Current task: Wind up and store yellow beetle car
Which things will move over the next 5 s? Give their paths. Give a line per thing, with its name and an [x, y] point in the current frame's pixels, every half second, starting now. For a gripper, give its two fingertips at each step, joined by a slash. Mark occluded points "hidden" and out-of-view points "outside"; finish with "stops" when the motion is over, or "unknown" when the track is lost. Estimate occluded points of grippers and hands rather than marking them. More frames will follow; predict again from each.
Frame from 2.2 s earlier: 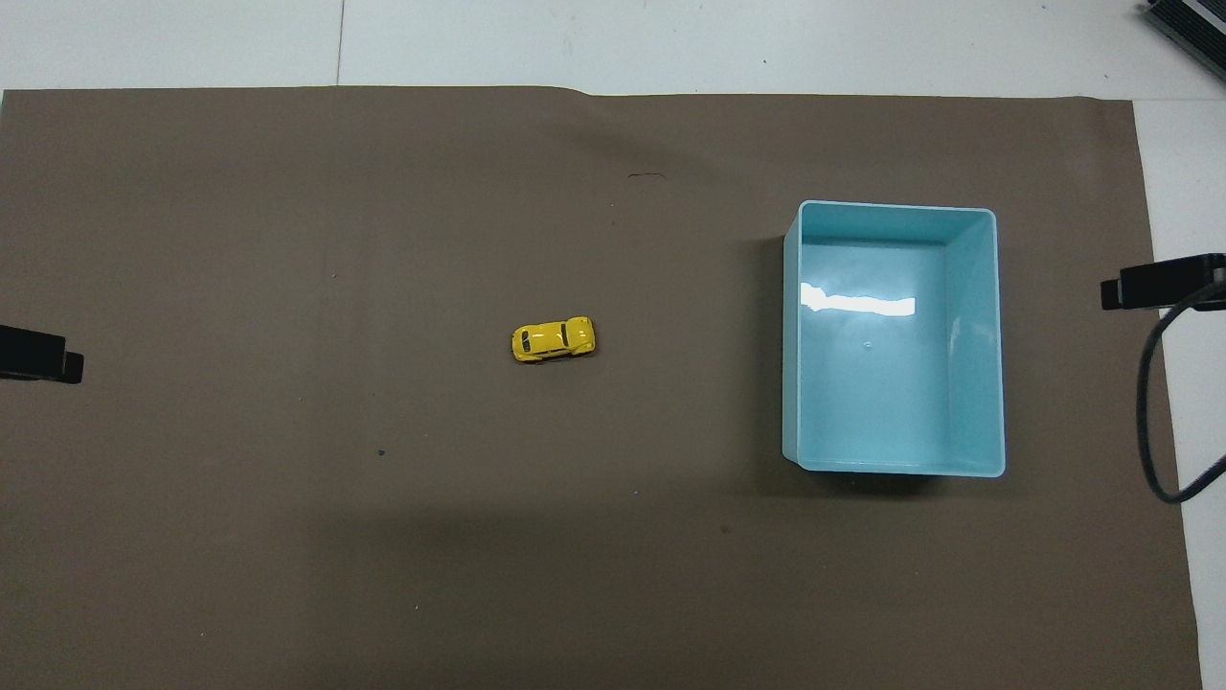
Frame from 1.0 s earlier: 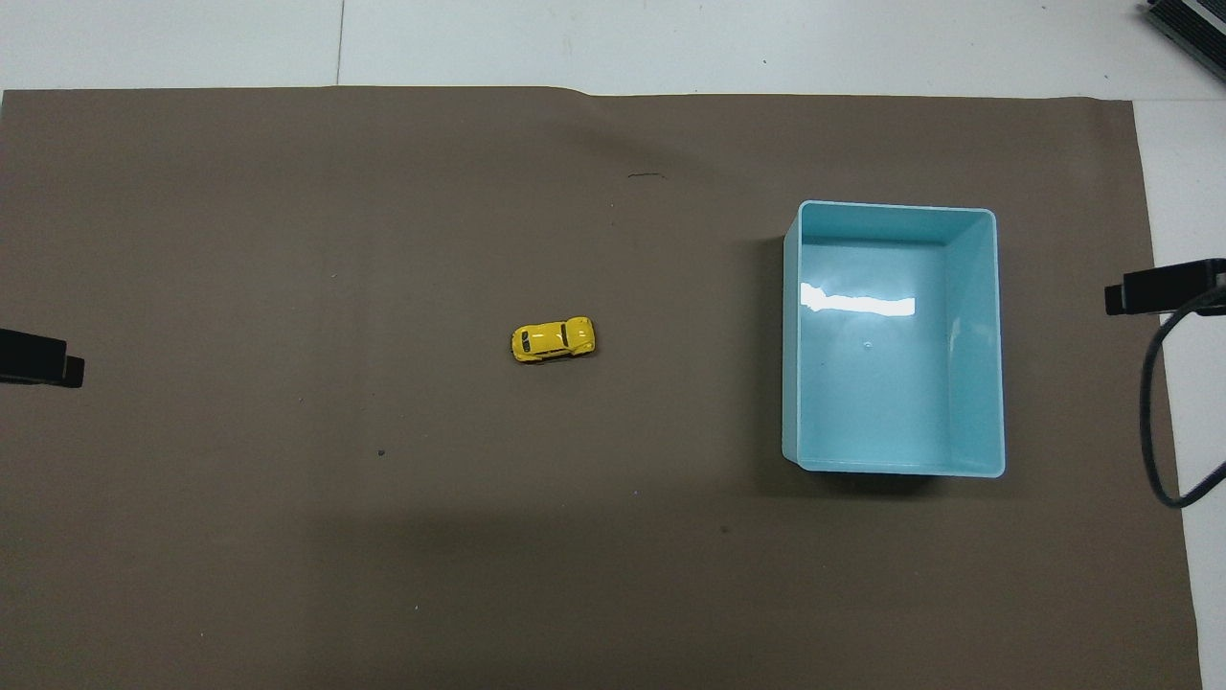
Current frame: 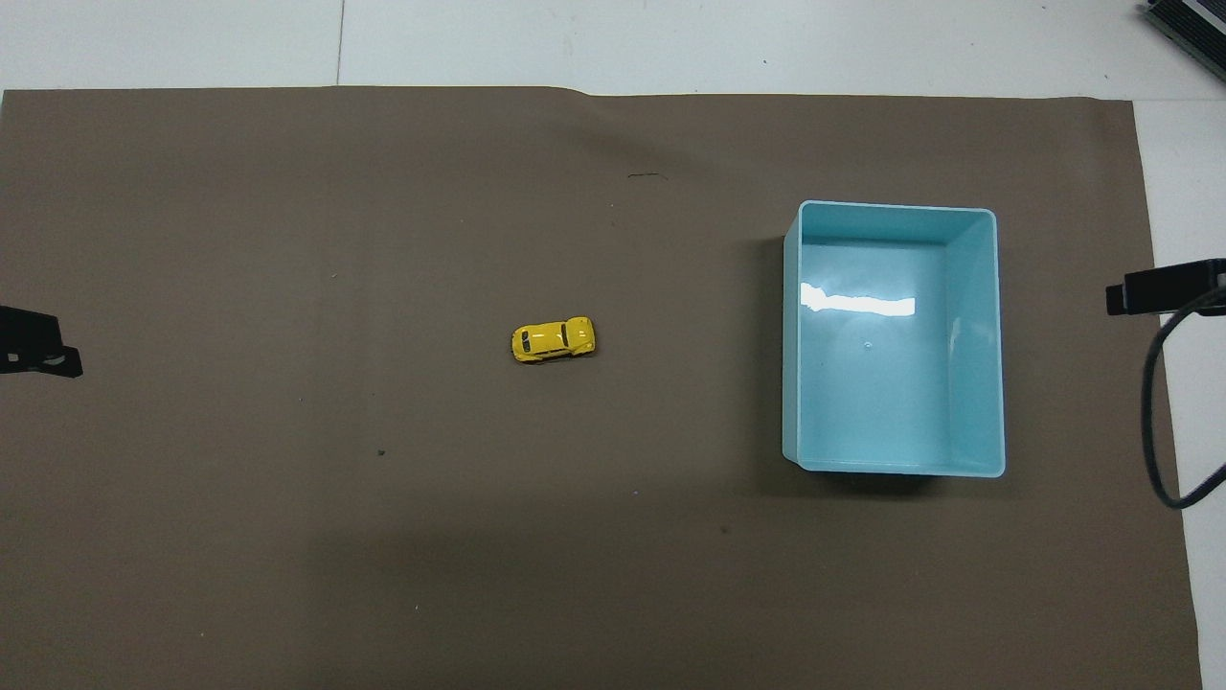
robot's left gripper: [62, 355]/outside [56, 342]/outside [56, 326]/outside [96, 306]/[46, 413] [205, 292]/[175, 392] [305, 274]/[292, 368] [406, 270]/[405, 354] [480, 273]/[482, 347] [492, 266]/[505, 338] [537, 305]/[546, 372] [537, 303]/[552, 367]

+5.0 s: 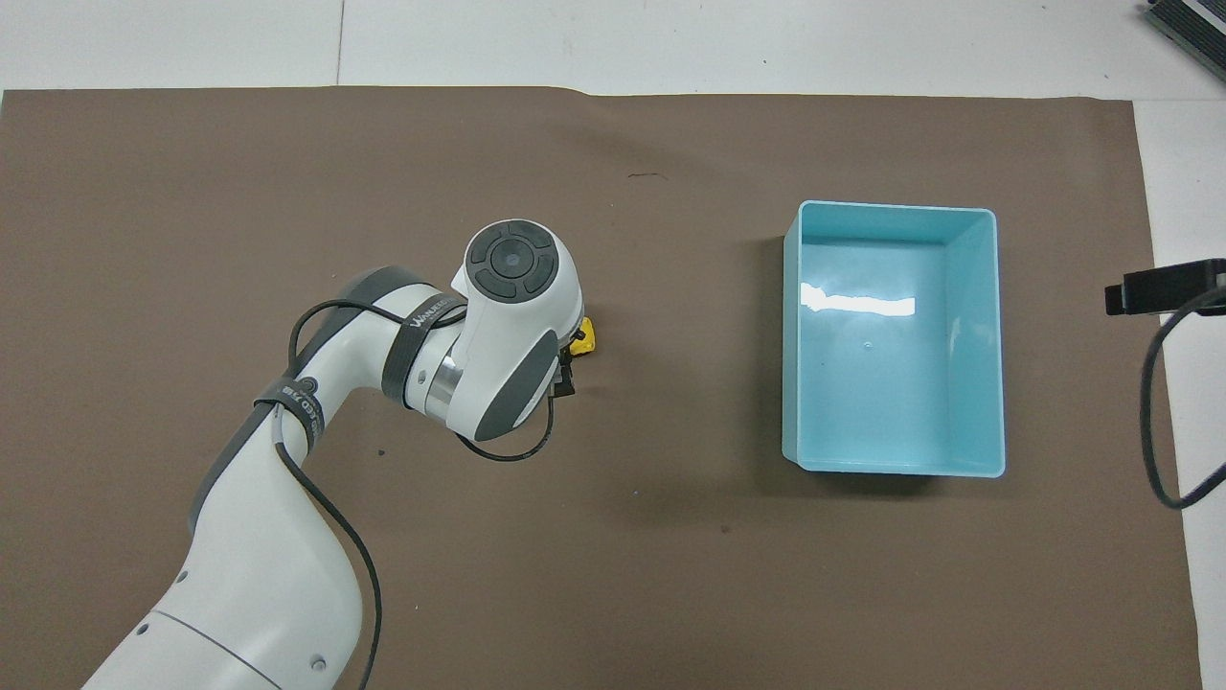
yellow toy beetle car: [554, 339] [554, 339] [554, 339] [553, 337] [552, 335] [546, 335] [527, 335] [497, 334] [468, 331] [452, 329] [484, 328]
robot's left gripper: [538, 303]/[552, 367] [532, 302]/[550, 365] [532, 302]/[551, 364] [534, 307]/[549, 357] [538, 318]/[546, 347] [533, 318]/[539, 348] [514, 318]/[520, 348] [484, 317]/[489, 347] [456, 314]/[460, 344] [439, 311]/[443, 340] [400, 274]/[409, 331]

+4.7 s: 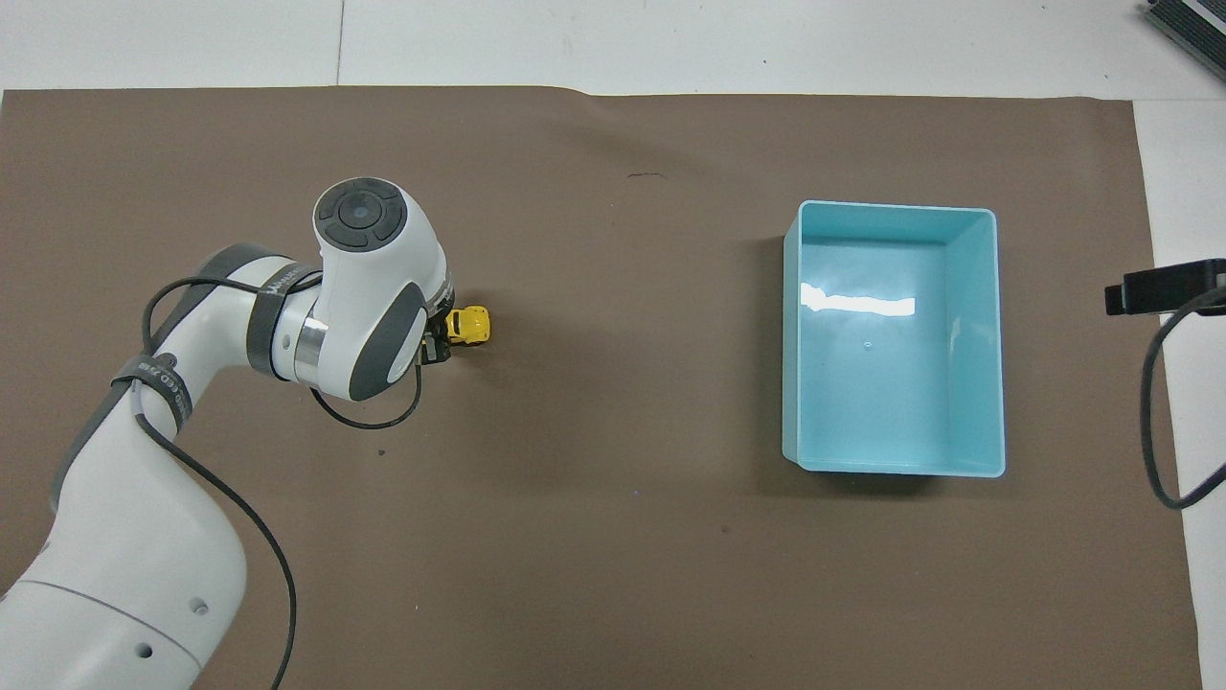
yellow toy beetle car: [448, 328] [509, 328] [635, 328] [738, 329] stops
robot's left gripper: [434, 307]/[439, 339] [395, 266]/[406, 330] [396, 265]/[407, 330] [393, 258]/[404, 324] [356, 223]/[364, 296] [296, 191]/[303, 273] [261, 194]/[246, 282] [232, 192]/[205, 280] [219, 217]/[153, 289] [215, 227]/[126, 273] [220, 258]/[119, 266]
robot's right gripper: outside/[1117, 300] outside/[1117, 300] outside/[1117, 300] outside/[1117, 300] outside/[1120, 300] [1188, 301]/[1078, 319] [1148, 290]/[1051, 344] [1089, 282]/[1025, 372] [1008, 280]/[969, 380] [892, 267]/[871, 359] [831, 250]/[821, 336]

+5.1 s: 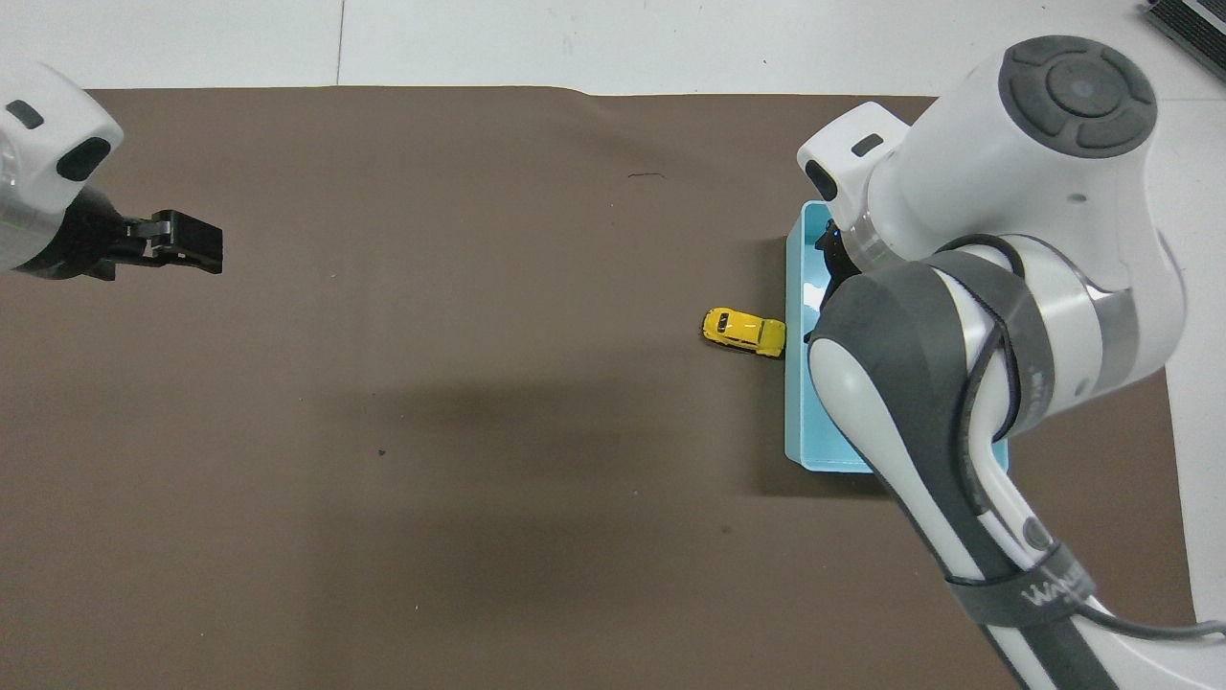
robot's left gripper: [212, 258]/[110, 265] [119, 276]/[7, 279] [75, 277]/outside [100, 300]/outside [96, 324]/outside [83, 324]/outside stops
robot's right gripper: [825, 250]/[816, 336] [811, 237]/[803, 320] [791, 238]/[785, 316] [772, 255]/[766, 329] [766, 272]/[756, 342] [757, 278]/[749, 345] [747, 289]/[742, 355] [749, 296]/[746, 361] [747, 307]/[744, 356] [744, 315]/[742, 347] [728, 305]/[726, 337]

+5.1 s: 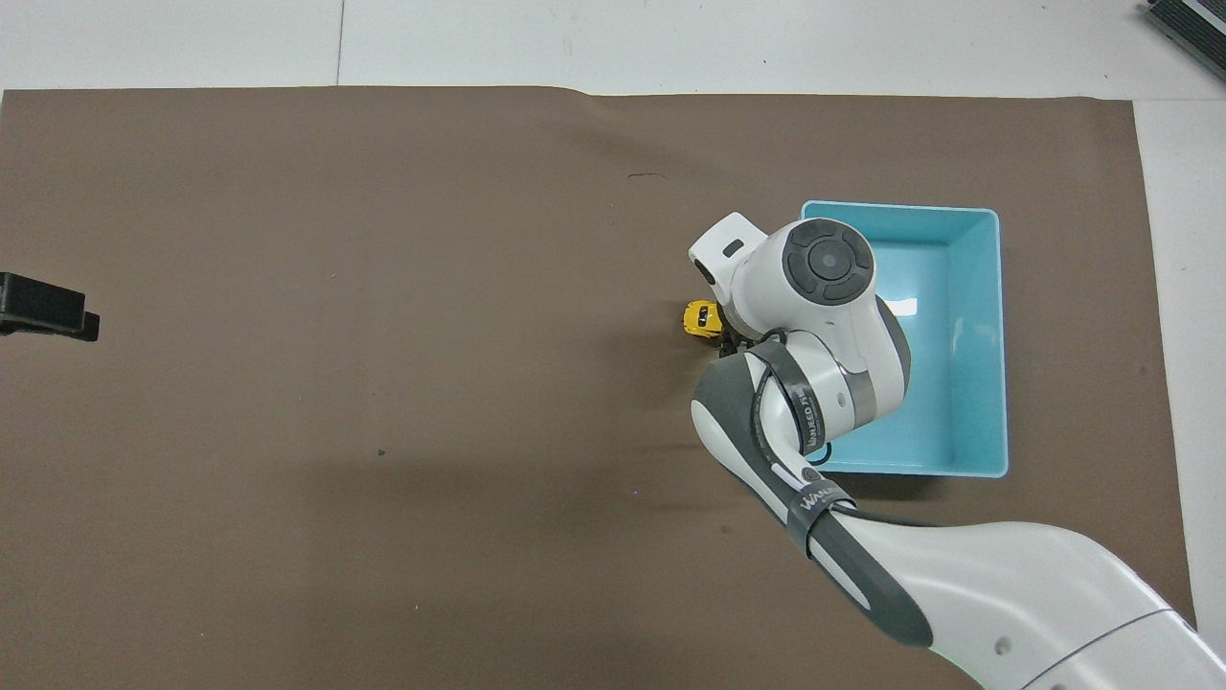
yellow toy beetle car: [726, 322] [716, 305] [726, 303] [747, 303] [778, 303] [857, 318] [893, 338] [895, 354] [886, 360] [881, 361] [875, 362]
robot's right gripper: [726, 303]/[724, 335] [718, 286]/[715, 319] [727, 285]/[725, 319] [752, 285]/[750, 321] [794, 291]/[793, 327] [857, 301]/[858, 337] [898, 319]/[901, 355] [889, 336]/[893, 370] [883, 341]/[886, 374] stops

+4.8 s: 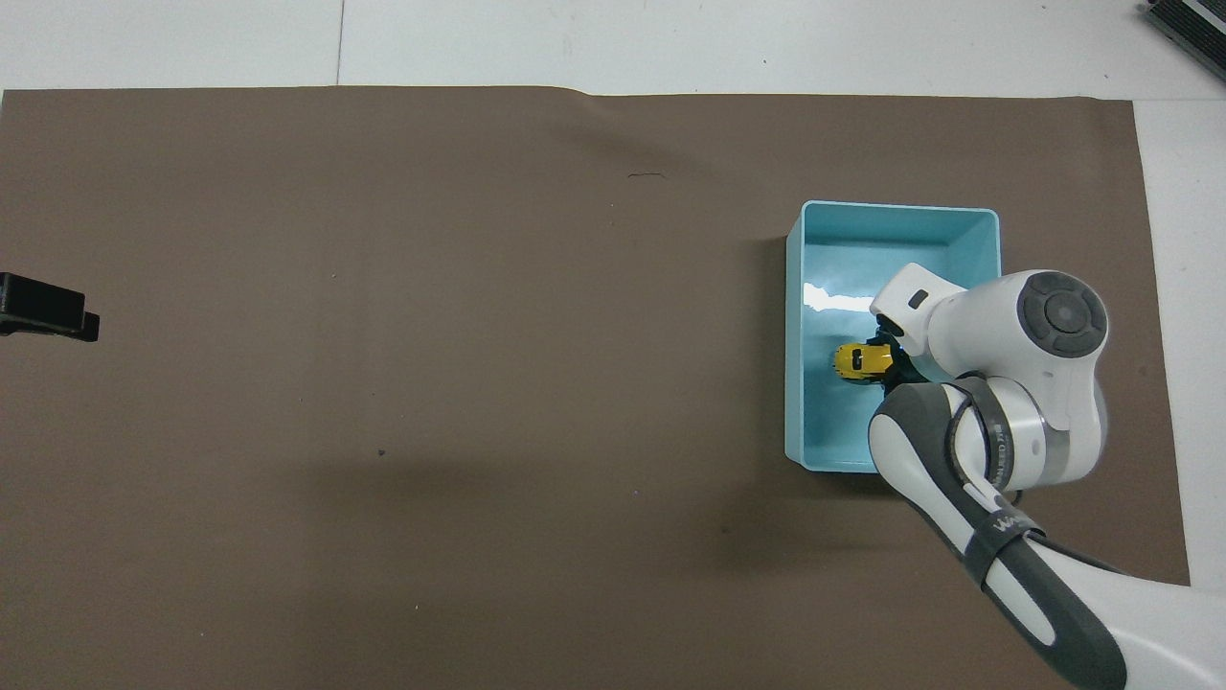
robot's right gripper: [875, 344]/[878, 376] [875, 341]/[878, 378] [876, 325]/[882, 391] [883, 308]/[890, 377] [903, 287]/[910, 360] [923, 269]/[930, 347] [944, 263]/[946, 346] [996, 264]/[994, 353] [1028, 281]/[1007, 368] [1069, 285]/[1030, 371] [1122, 293]/[1044, 357]

